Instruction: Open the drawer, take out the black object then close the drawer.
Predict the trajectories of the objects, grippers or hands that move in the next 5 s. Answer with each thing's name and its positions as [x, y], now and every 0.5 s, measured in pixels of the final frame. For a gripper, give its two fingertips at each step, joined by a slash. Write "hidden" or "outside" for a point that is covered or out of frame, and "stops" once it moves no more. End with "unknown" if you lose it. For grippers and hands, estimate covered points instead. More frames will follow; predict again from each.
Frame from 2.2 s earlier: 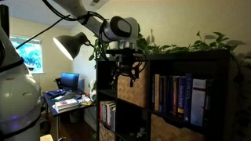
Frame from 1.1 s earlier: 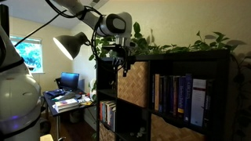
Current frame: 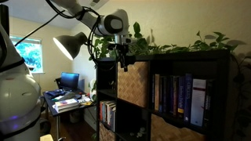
gripper: [126, 72]/[123, 68] [126, 70]/[126, 65] [126, 69]/[128, 63] [127, 70]/[129, 63] [128, 72]/[129, 64] [129, 72]/[130, 65] [130, 73]/[130, 66] [127, 71]/[127, 65] [124, 71]/[125, 65] [120, 70]/[121, 65] [117, 70]/[119, 65]

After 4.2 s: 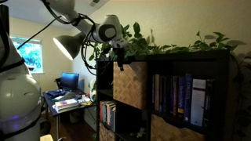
gripper: [123, 70]/[124, 65] [118, 70]/[120, 65] [117, 69]/[119, 64] [119, 63]/[118, 59] [123, 59]/[118, 57] [125, 67]/[118, 65] [129, 71]/[120, 71] [131, 74]/[122, 74] [132, 76]/[122, 76] [130, 77]/[125, 77] [126, 69]/[125, 69]

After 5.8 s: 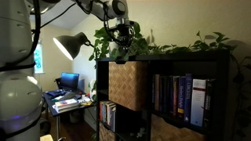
gripper: [127, 53]/[127, 53] [127, 55]/[124, 55] [130, 65]/[123, 64] [128, 71]/[120, 70] [126, 74]/[118, 73] [126, 75]/[118, 74] [126, 76]/[118, 75] [127, 76]/[119, 75] [128, 77]/[121, 77] [129, 77]/[121, 77] [126, 78]/[123, 78]

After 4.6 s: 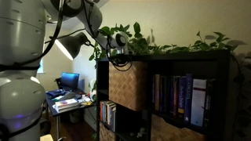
black fabric item: hidden hidden hidden [126, 65] [128, 59] [133, 51] [140, 45] [146, 43] [153, 43] [158, 47] [159, 50]
gripper: [128, 78]/[122, 78] [126, 78]/[123, 78] [125, 73]/[125, 73] [129, 61]/[129, 61] [131, 54]/[131, 54] [137, 43]/[136, 43] [144, 36]/[144, 36] [150, 28]/[150, 28] [154, 27]/[153, 27] [158, 41]/[157, 41] [157, 52]/[156, 52]

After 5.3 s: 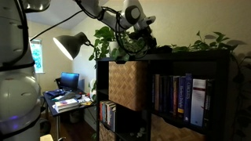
gripper: [156, 51]/[153, 50] [151, 42]/[145, 42] [141, 44]/[135, 43] [134, 49]/[128, 49] [132, 61]/[124, 61] [135, 72]/[126, 71] [137, 78]/[127, 77] [138, 79]/[128, 78] [137, 79]/[128, 78] [135, 79]/[130, 79] [134, 75]/[133, 75]

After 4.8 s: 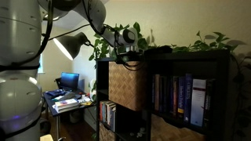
gripper: [134, 79]/[131, 79] [134, 69]/[134, 69] [134, 60]/[134, 60] [133, 59]/[131, 59] [130, 63]/[123, 62] [127, 69]/[119, 68] [126, 76]/[118, 74] [125, 77]/[118, 76] [123, 75]/[120, 74] [123, 65]/[122, 65] [126, 55]/[126, 55]

